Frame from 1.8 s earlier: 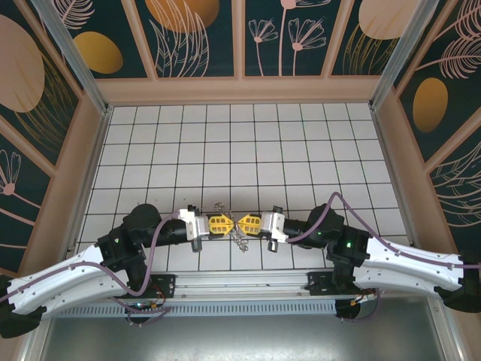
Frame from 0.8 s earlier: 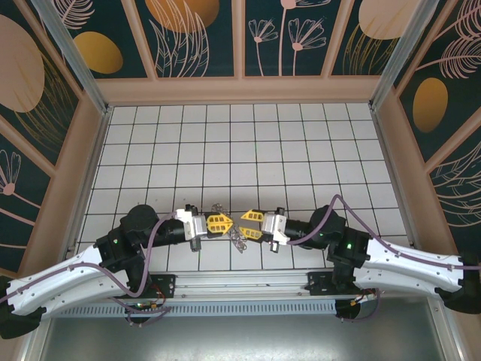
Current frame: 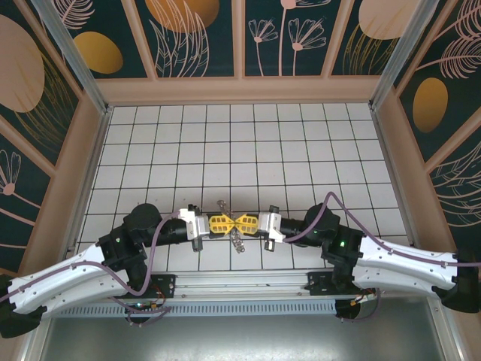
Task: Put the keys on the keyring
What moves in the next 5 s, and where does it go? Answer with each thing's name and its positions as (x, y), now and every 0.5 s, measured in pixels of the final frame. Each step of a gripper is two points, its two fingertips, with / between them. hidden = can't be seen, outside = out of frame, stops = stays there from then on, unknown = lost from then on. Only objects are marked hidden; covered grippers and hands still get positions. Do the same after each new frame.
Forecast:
robot's left gripper: (235, 224)/(235, 224) (237, 214)/(237, 216) (236, 219)/(236, 219) (235, 225)/(235, 225) (235, 217)/(236, 220) (233, 221)/(233, 221) (235, 222)/(235, 222) (237, 213)/(238, 217) (238, 218)/(238, 218) (238, 221)/(238, 221) (239, 209)/(240, 214)
robot's right gripper: (236, 223)/(236, 222) (238, 215)/(238, 214) (238, 219)/(239, 217) (236, 225)/(236, 223) (236, 218)/(236, 218) (235, 221)/(235, 220) (235, 222)/(235, 221) (237, 214)/(237, 214) (239, 218)/(239, 218) (238, 221)/(238, 221) (239, 213)/(239, 212)

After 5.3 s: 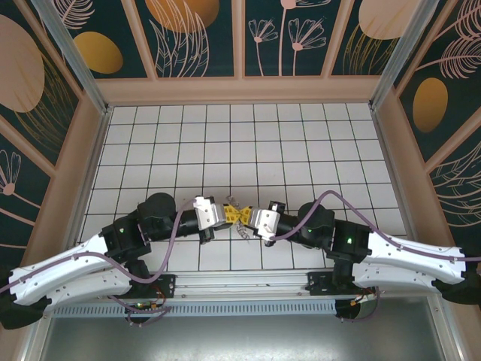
metal keyring holder with rings: (238, 217) (236, 227) (232, 229) (233, 229) (234, 229) (233, 231) (233, 233) (231, 235) stops
robot's left gripper: (239, 213)/(239, 213) (236, 217)/(236, 217) (236, 219)/(236, 219) (236, 220)/(236, 220) (232, 223)/(232, 223) (233, 224)/(233, 224) stops
robot's right gripper: (240, 214)/(240, 214) (241, 221)/(242, 215) (238, 225)/(239, 218) (238, 227)/(239, 223) (243, 226)/(244, 218) (238, 221)/(239, 217) (238, 224)/(240, 217) (239, 226)/(240, 219) (237, 226)/(237, 223) (235, 226)/(235, 225) (239, 229)/(240, 222)

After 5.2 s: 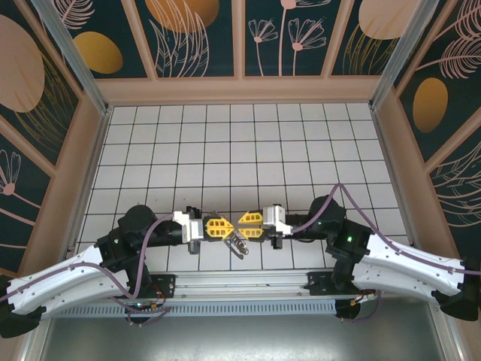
metal keyring holder with rings: (228, 235) (227, 237) (227, 236) (230, 234) (234, 231) (234, 232) (229, 221) (231, 222) (232, 224) (232, 227) (231, 230)
robot's left gripper: (234, 227)/(234, 227) (234, 229)/(234, 229) (235, 229)/(235, 229) (237, 228)/(237, 228) (237, 226)/(237, 226) (236, 225)/(236, 225) (229, 207)/(232, 216) (230, 211)/(232, 219) (231, 221)/(231, 223) stops
robot's right gripper: (239, 230)/(239, 223) (239, 233)/(239, 223) (239, 234)/(238, 224) (236, 236)/(235, 227) (236, 233)/(235, 227) (237, 225)/(237, 225) (233, 217)/(233, 217) (233, 220)/(233, 220) (233, 225)/(233, 224) (231, 228)/(232, 222) (230, 230)/(231, 219)

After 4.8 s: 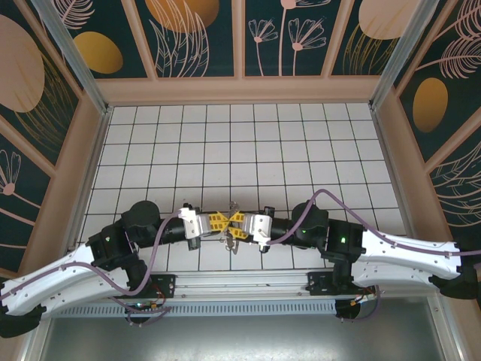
metal keyring holder with rings: (232, 228) (229, 232) (229, 226) (229, 224) (229, 221) (224, 224) (219, 196) (215, 163) (222, 158) (229, 168) (237, 175)
robot's left gripper: (229, 221)/(229, 221) (229, 221)/(229, 221) (228, 221)/(228, 221) (227, 221)/(227, 221) (231, 213)/(231, 213) (219, 203)/(226, 219) (201, 191)/(222, 217) (172, 186)/(200, 200) (161, 187)/(190, 198) (167, 187)/(196, 199) (176, 186)/(205, 194)
robot's right gripper: (230, 228)/(231, 221) (231, 232)/(233, 220) (231, 226)/(232, 220) (235, 215)/(235, 215) (237, 211)/(237, 211) (234, 204)/(234, 204) (227, 184)/(227, 184) (221, 155)/(221, 155) (224, 148)/(224, 148) (236, 173)/(236, 173) (244, 189)/(249, 186)

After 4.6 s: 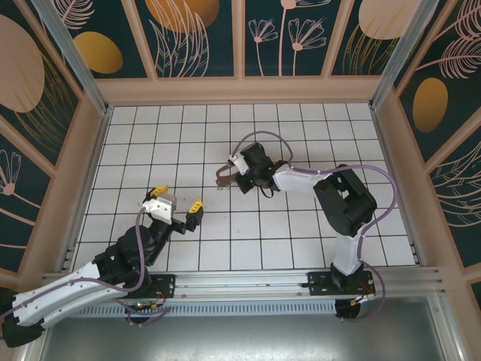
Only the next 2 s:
robot's left gripper: (169, 187)/(199, 199) (185, 184)/(213, 192) (168, 162)/(197, 160) (136, 161)/(163, 153) (124, 172)/(151, 165)
robot's right gripper: (239, 178)/(240, 178) (247, 191)/(255, 186) (279, 172)/(305, 166) (328, 163)/(355, 169) (325, 165)/(350, 169)

